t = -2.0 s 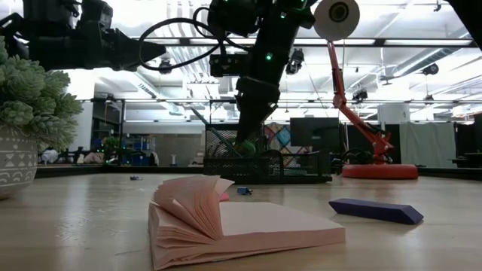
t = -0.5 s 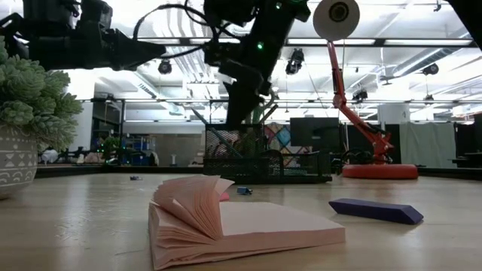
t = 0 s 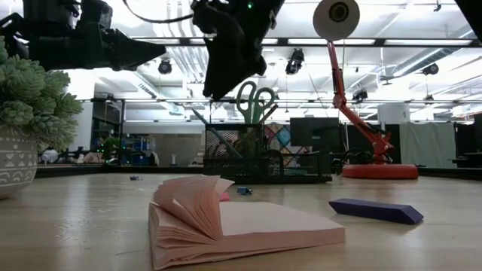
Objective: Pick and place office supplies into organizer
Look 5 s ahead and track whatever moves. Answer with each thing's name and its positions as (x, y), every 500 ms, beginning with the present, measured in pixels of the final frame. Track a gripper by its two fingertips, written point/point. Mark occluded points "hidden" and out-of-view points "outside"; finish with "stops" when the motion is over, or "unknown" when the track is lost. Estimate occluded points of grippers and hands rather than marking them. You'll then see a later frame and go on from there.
robot's right gripper: (208, 95)/(216, 98) (223, 90)/(238, 99) (251, 80)/(270, 94) (277, 61)/(300, 81) (348, 147)/(369, 155) (363, 196)/(379, 192) (347, 196)/(365, 191) (367, 226)/(382, 216) (374, 230)/(385, 218) (374, 228)/(381, 219) (379, 226)/(381, 222)

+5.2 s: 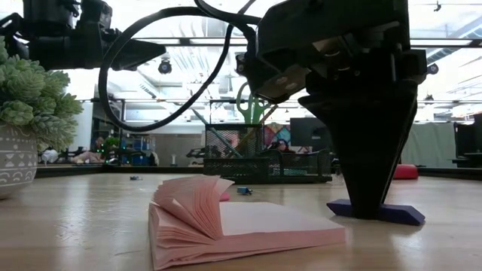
purple eraser: (376, 212) (383, 209) (379, 205) (366, 201) (334, 196) (285, 154) (248, 148) (237, 148) (237, 148) (237, 147) (242, 149)
robot's right gripper: (378, 222)/(380, 219) (378, 207)/(380, 204) (375, 203)/(377, 201) (360, 198)/(363, 196) (331, 193)/(334, 191) (281, 151)/(285, 151) (249, 143)/(253, 142) (236, 144)/(238, 142) (235, 144)/(236, 142) (235, 141)/(235, 139) (241, 143)/(240, 140)

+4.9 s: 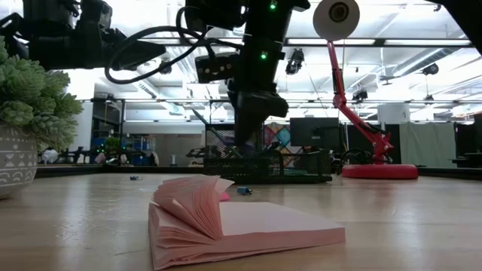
purple eraser: (241, 148) (244, 156) (244, 157) (245, 157) (244, 162) (243, 169) stops
robot's right gripper: (240, 142)/(239, 139) (245, 152)/(243, 149) (246, 150)/(245, 147) (247, 152)/(245, 148) (247, 153)/(244, 147) (236, 141)/(234, 135) (212, 81)/(213, 81) outside (339, 61)/(339, 62) (328, 88)/(328, 89) (348, 59)/(348, 59)

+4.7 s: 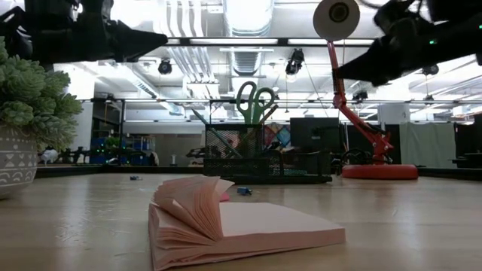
robot's left gripper: (166, 37)/(166, 37) (167, 41)/(166, 40) (167, 46)/(166, 45) (167, 46)/(166, 44) (189, 58)/(188, 56) (175, 79)/(172, 79) (175, 58)/(173, 59) (154, 103)/(146, 106) (147, 135)/(134, 138) (140, 161)/(126, 163) (138, 170)/(123, 172)
robot's right gripper: (331, 76)/(331, 76) (356, 59)/(356, 59) (379, 56)/(379, 56) (381, 60)/(381, 61) (381, 59)/(381, 59) (381, 65)/(381, 66) stops

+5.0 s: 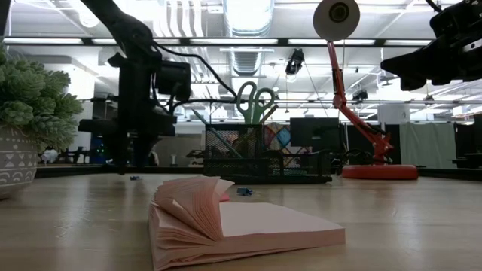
small blue binder clip: (135, 178) (135, 178) (135, 178) (135, 178) (135, 178) (134, 178) (134, 178) (133, 178) (133, 177) (132, 175) (130, 164)
robot's left gripper: (138, 170)/(123, 172) (144, 171)/(129, 173) (142, 174)/(128, 176) (141, 175)/(126, 177) (137, 183)/(123, 184) (138, 182)/(124, 183) (133, 182)/(129, 183) (133, 180)/(130, 181) (135, 177)/(132, 177) (132, 175)/(129, 175) (134, 164)/(132, 164)

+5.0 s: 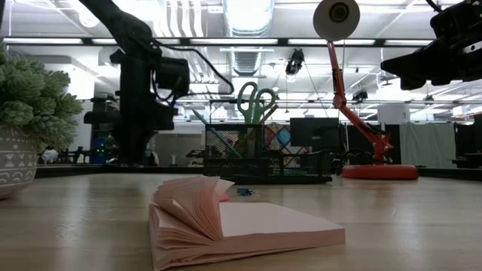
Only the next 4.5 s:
small blue binder clip: (130, 164) (142, 133) (156, 108) (174, 91) (193, 81) (211, 98) (217, 121) (217, 134) (216, 148) (217, 148)
robot's left gripper: (134, 164)/(132, 164) (144, 133)/(142, 134) (160, 104)/(158, 104) (172, 92)/(169, 92) (193, 71)/(191, 70) (211, 96)/(208, 96) (223, 120)/(221, 121) (219, 135)/(217, 137) (216, 143)/(214, 144) (217, 143)/(215, 144)

